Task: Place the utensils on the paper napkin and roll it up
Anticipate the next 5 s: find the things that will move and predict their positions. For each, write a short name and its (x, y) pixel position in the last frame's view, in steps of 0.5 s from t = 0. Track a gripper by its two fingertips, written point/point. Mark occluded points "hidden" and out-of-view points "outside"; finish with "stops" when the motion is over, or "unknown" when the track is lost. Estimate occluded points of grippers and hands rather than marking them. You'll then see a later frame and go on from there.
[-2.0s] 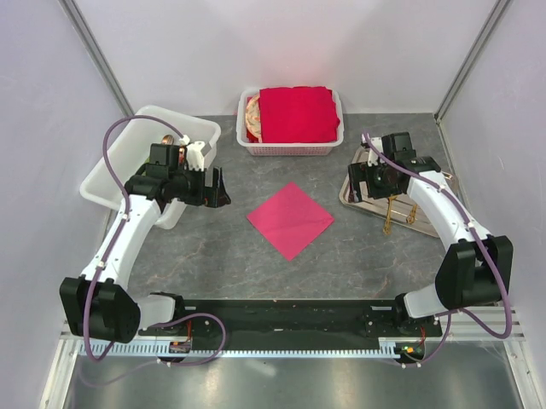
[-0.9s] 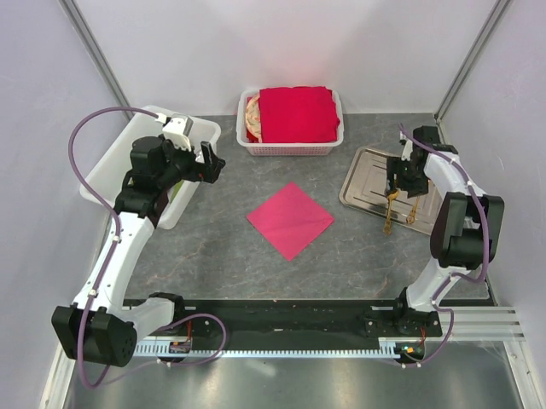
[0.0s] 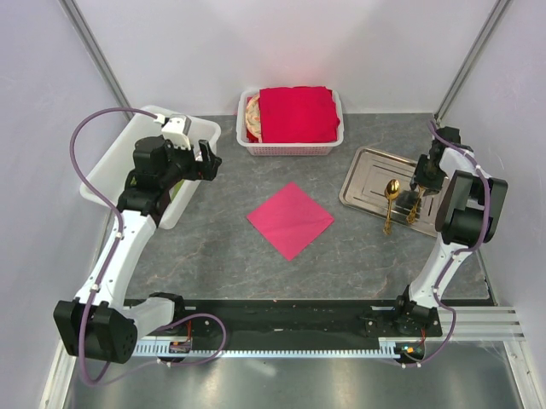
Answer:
gold fork: (417, 203) (417, 202) (414, 188) (326, 182) (293, 206) stops
robot's left gripper: (194, 155)/(220, 159) (195, 156)/(220, 158) (195, 159)/(222, 162) (196, 163)/(223, 165) (196, 164)/(222, 165) (196, 165)/(222, 166) (197, 166)/(223, 166) (197, 167)/(223, 167) (198, 168)/(224, 168) (199, 168)/(225, 168) (204, 168)/(229, 170)
robot's right gripper: (413, 191)/(423, 194) (419, 194)/(422, 195) (417, 181)/(417, 181) (327, 171)/(327, 171) (292, 197)/(292, 197) (288, 197)/(288, 197) (293, 198)/(293, 198) (293, 201)/(293, 201) (289, 201)/(293, 202) (279, 192)/(290, 193) (314, 170)/(329, 170)

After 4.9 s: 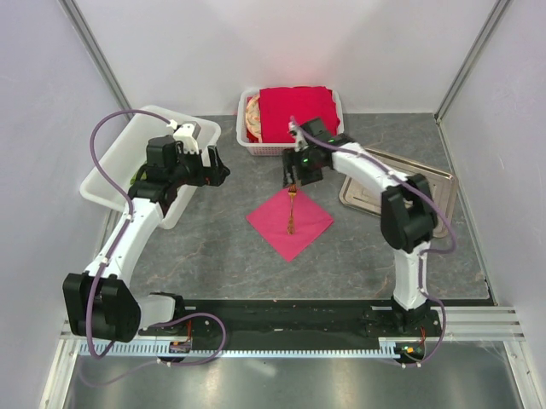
gold spoon: hidden (390, 204) (390, 204) (389, 205) (354, 182) (310, 194) (297, 200) stops
robot's left gripper: (203, 169)/(228, 170) (206, 168)/(230, 170) (206, 168)/(230, 171) (206, 168)/(230, 171) (206, 169)/(230, 171) (206, 169)/(230, 171) (206, 169)/(230, 171) (206, 169)/(231, 171) (207, 169)/(231, 171) (207, 169)/(231, 172) (224, 178)/(241, 198)
robot's right gripper: (286, 185)/(302, 183) (376, 189)/(384, 191) (389, 207)/(394, 208) (389, 209)/(390, 209) (357, 186)/(357, 186) (304, 198)/(304, 198) (297, 202)/(297, 202) (297, 204)/(297, 204) (296, 206)/(296, 206) (293, 203)/(295, 203) (301, 185)/(305, 185)

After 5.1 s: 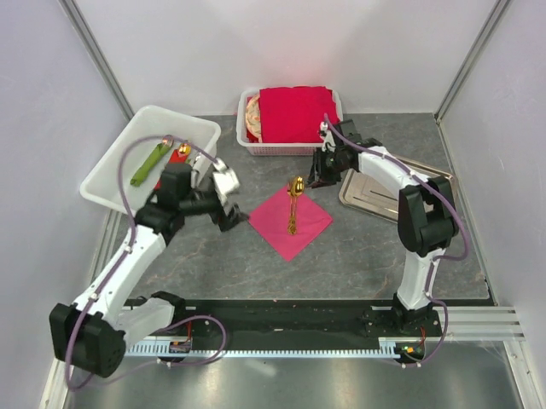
robot's left gripper: (240, 193)/(250, 217) (279, 263)/(277, 270) (289, 254)/(286, 263) (289, 258)/(286, 264) (290, 260)/(290, 262) (290, 263)/(290, 263) (295, 248)/(295, 248) (295, 228)/(295, 228) (296, 218)/(296, 218) (296, 214)/(296, 214) (295, 213)/(295, 213)
robot's right gripper: (306, 186)/(311, 187) (307, 196)/(315, 198) (309, 192)/(324, 193) (315, 186)/(332, 188) (317, 185)/(334, 188) (318, 185)/(334, 188) (319, 188)/(333, 192) (321, 194)/(329, 197) (321, 200)/(326, 203) (320, 200)/(324, 203) (312, 219)/(313, 220)

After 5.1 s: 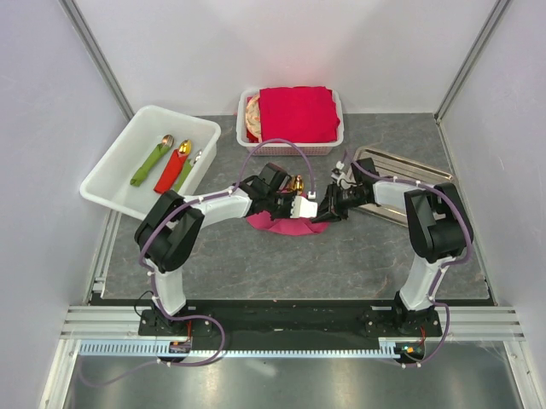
robot's left gripper: (295, 213)/(295, 213) (294, 215)/(294, 215) (292, 212)/(291, 217) (280, 201)/(287, 212) (278, 216)/(289, 224) (281, 226)/(286, 228) (284, 230)/(284, 230) (285, 229)/(285, 229) (275, 218)/(279, 219) (286, 228)/(290, 228) (282, 233)/(286, 232)
robot's right gripper: (311, 220)/(312, 221) (302, 227)/(302, 227) (304, 231)/(304, 231) (304, 232)/(304, 232) (304, 231)/(304, 231) (304, 232)/(304, 232) (303, 229)/(305, 230) (300, 232)/(301, 232) stops

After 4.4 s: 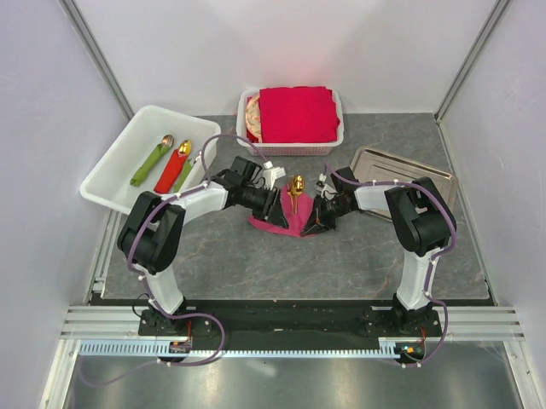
robot's left gripper: (284, 225)/(288, 226) (283, 233)/(287, 233) (278, 232)/(282, 231) (266, 234)/(271, 234) (280, 224)/(285, 226) (284, 228)/(287, 228) (285, 230)/(285, 230) stops
robot's right gripper: (302, 234)/(302, 234) (302, 234)/(302, 234) (302, 234)/(302, 234) (302, 234)/(302, 234) (300, 236)/(300, 236) (301, 237)/(301, 237) (304, 234)/(304, 234) (308, 234)/(308, 234) (318, 239)/(318, 239) (302, 236)/(302, 236) (303, 240)/(303, 240)

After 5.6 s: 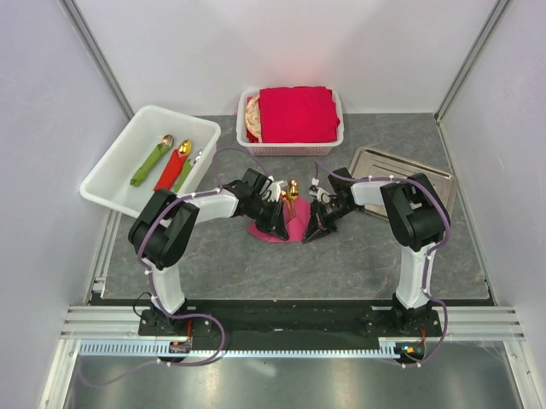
robot's right gripper: (303, 241)/(303, 241) (303, 241)/(303, 241) (303, 241)/(303, 241) (303, 242)/(303, 242) (300, 231)/(300, 231) (301, 235)/(301, 235) (300, 231)/(300, 231) (303, 230)/(303, 230) (305, 229)/(305, 229) (307, 236)/(307, 236) (322, 216)/(330, 219)

